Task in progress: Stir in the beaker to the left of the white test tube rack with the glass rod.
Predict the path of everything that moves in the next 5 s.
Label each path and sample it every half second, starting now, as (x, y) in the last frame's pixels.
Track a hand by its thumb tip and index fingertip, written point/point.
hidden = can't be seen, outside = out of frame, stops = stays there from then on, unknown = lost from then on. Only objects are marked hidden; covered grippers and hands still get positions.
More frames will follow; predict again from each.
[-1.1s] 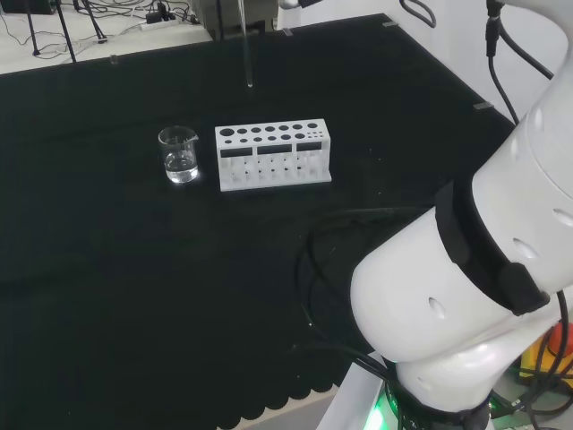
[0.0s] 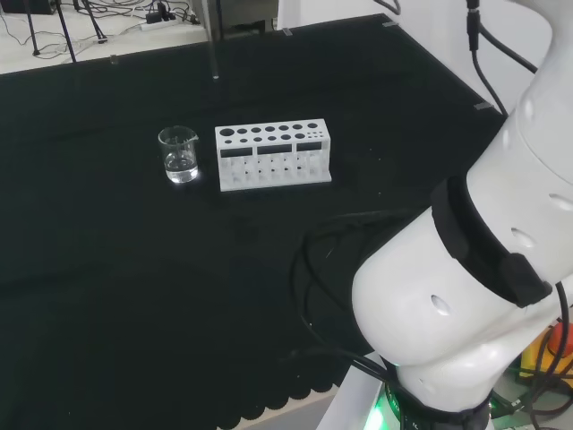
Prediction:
glass rod: (207, 16) (171, 29) (162, 38) (163, 49) (167, 62) (165, 79) (168, 102) (175, 107) (164, 113) (167, 113) (176, 107)
five-fingered robot hand: outside outside (158, 1)/(151, 0) (158, 13)/(150, 10) (161, 26)/(154, 22) (158, 40)/(151, 37) (162, 65)/(155, 63) (168, 72)/(161, 69) (158, 78)/(151, 74) (162, 78)/(155, 74) (170, 72)/(163, 69)

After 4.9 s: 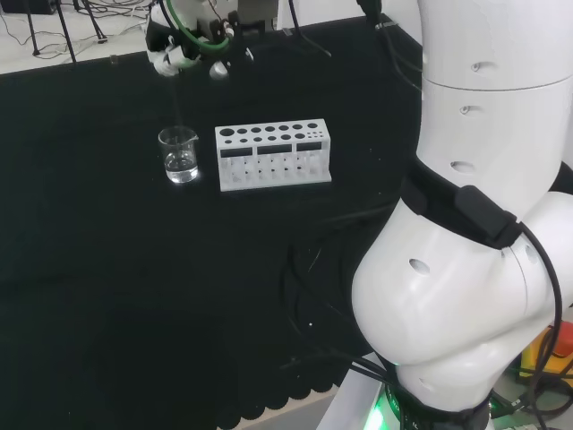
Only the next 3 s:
glass rod: (176, 106) (176, 114) (168, 118) (174, 115) (175, 112) (162, 115) (170, 111)
five-fingered robot hand: (170, 70)/(163, 67) (170, 80)/(163, 77) (162, 86)/(155, 83) (167, 81)/(160, 78) (168, 78)/(161, 74) (152, 80)/(145, 77) (162, 75)/(154, 72)

